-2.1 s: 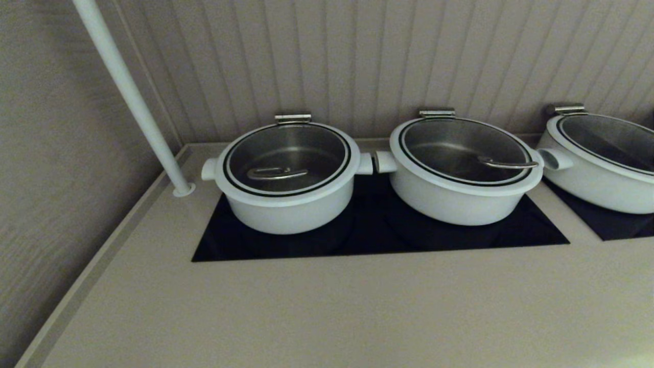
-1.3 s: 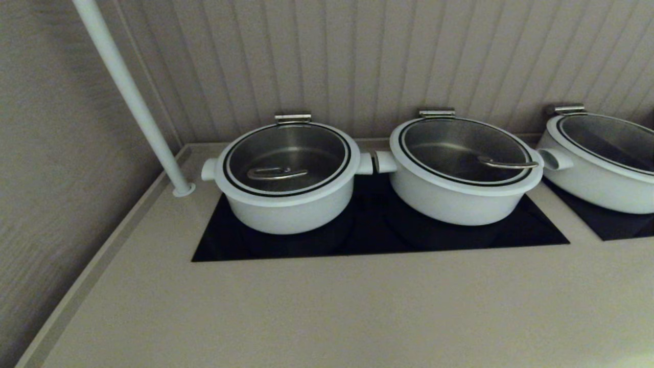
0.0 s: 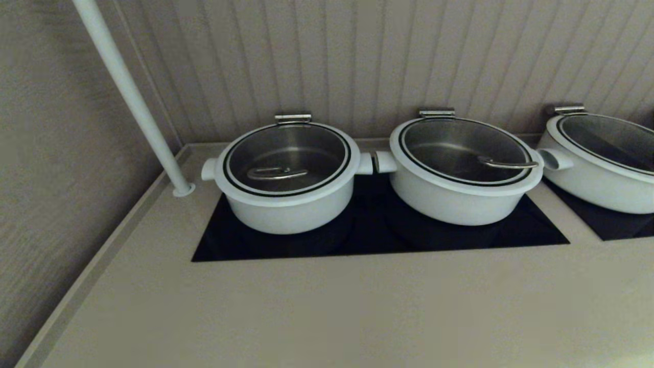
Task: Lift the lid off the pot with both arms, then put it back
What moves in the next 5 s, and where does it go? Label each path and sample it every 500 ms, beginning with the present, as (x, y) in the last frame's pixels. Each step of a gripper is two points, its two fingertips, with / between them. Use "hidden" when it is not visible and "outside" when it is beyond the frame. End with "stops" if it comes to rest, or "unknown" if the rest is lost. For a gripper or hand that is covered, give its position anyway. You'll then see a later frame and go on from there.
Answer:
robot's left gripper: outside (52, 271)/(54, 273) (160, 255)/(161, 258) (232, 219)/(233, 220) (250, 197)/(252, 199) (260, 203)/(262, 204) (268, 194)/(269, 195) (269, 193)/(271, 194) (264, 185)/(266, 185) (268, 192)/(269, 193) (270, 195)/(271, 195)

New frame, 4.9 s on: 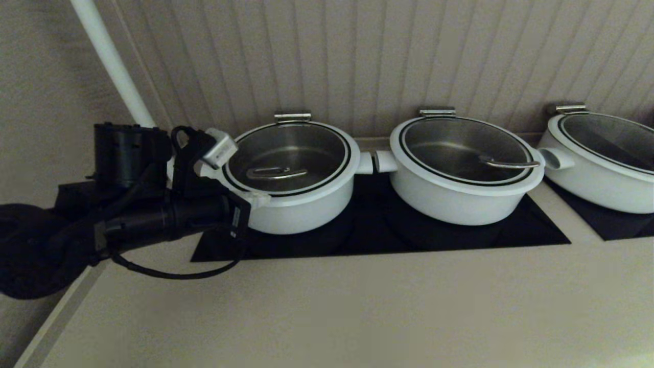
glass pot lid with white rim: (287, 164) (287, 164) (287, 164) (287, 163) (287, 162) (287, 158) (287, 154) (287, 152) stops
robot's left gripper: (270, 196)/(271, 197) (272, 192)/(273, 193) (273, 186)/(274, 186) (274, 188)/(276, 189) (275, 180)/(276, 181) (275, 167)/(277, 168) (275, 158)/(277, 158) (276, 148)/(277, 148) stops
robot's right gripper: outside outside outside outside outside outside outside outside outside (638, 302)/(640, 300) (558, 266)/(559, 264)

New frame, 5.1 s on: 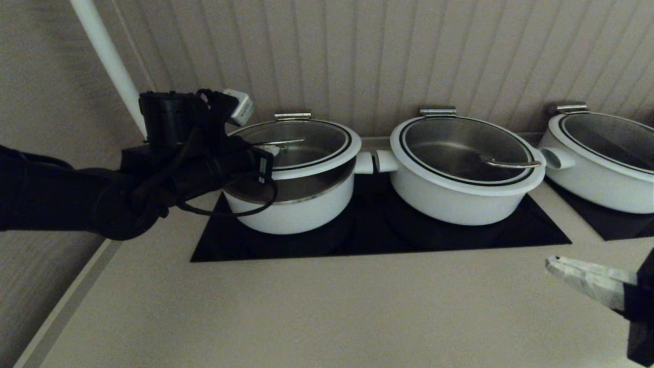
robot's right gripper: (541, 255)/(541, 253) (476, 222)/(477, 220) (422, 213)/(423, 211) (398, 221)/(398, 219) (383, 206)/(384, 204) (372, 191)/(373, 189) (360, 178)/(361, 176) (347, 175)/(348, 174) (338, 171)/(339, 170) (337, 176)/(338, 175) (335, 165)/(336, 164)

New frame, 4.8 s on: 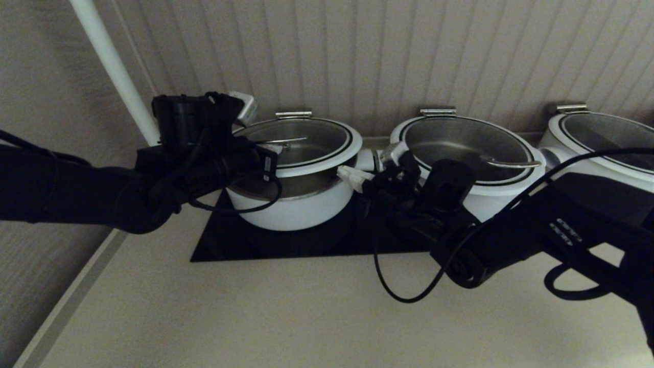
glass pot lid with white rim: (288, 146) (288, 146) (288, 146) (287, 145) (287, 144) (286, 143) (286, 142) (286, 141) (285, 138) stops
robot's left gripper: (277, 147)/(278, 148) (277, 148)/(278, 148) (277, 148)/(278, 148) (276, 147)/(277, 147) (272, 149)/(274, 149) (267, 146)/(268, 146) (256, 139)/(258, 139) (248, 141)/(250, 142) (239, 144)/(240, 145) (230, 160)/(231, 160) (231, 174)/(233, 174)
robot's right gripper: (336, 167)/(338, 166) (334, 167)/(335, 166) (330, 162)/(332, 161) (327, 152)/(328, 151) (327, 149)/(328, 148) (327, 148)/(329, 147) (328, 147)/(329, 146) (329, 146)/(330, 145) (332, 142)/(333, 141) (336, 137)/(338, 136) (336, 135)/(337, 134)

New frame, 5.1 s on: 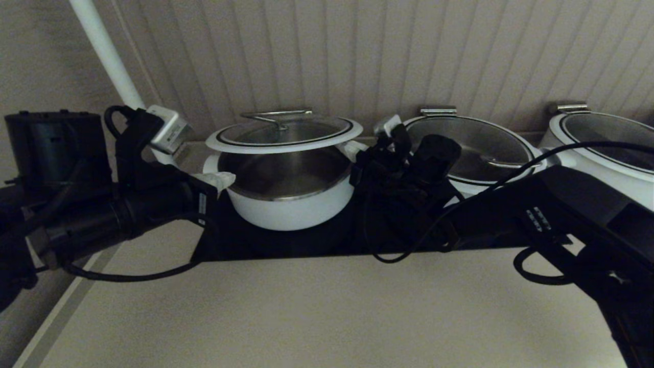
robot's left gripper: (233, 175)/(235, 176) (239, 182)/(241, 182) (241, 160)/(243, 161) (248, 151)/(250, 151) (252, 150)/(253, 150) (254, 152)/(255, 153) (254, 148)/(255, 148) stops
robot's right gripper: (336, 134)/(337, 133) (334, 126)/(336, 125) (334, 124)/(335, 123) (333, 126)/(334, 125) (331, 128)/(332, 127) (333, 128)/(334, 127) (331, 129)/(333, 129) (329, 141)/(330, 140) (340, 158)/(341, 157) (364, 178)/(365, 177) (402, 197)/(403, 195)

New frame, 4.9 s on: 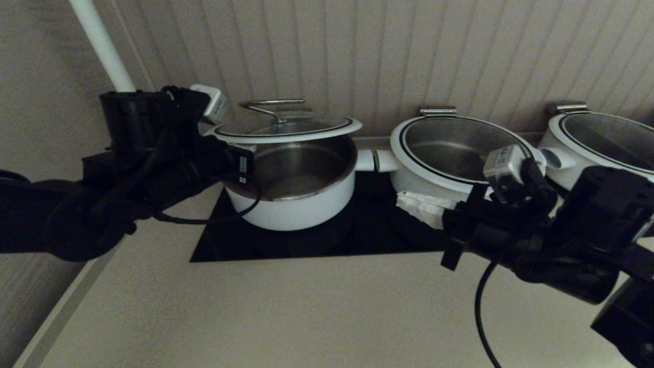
robot's left gripper: (254, 144)/(256, 145) (254, 144)/(255, 145) (253, 143)/(255, 144) (252, 143)/(254, 143) (252, 142)/(253, 142) (252, 142)/(253, 143) (251, 142)/(253, 142) (251, 142)/(253, 142) (251, 142)/(253, 143) (251, 138)/(252, 138) (254, 126)/(255, 126)
robot's right gripper: (396, 193)/(398, 192) (450, 217)/(452, 215) (510, 254)/(511, 252) (553, 296)/(555, 295) (605, 349)/(606, 348) outside outside outside outside outside outside

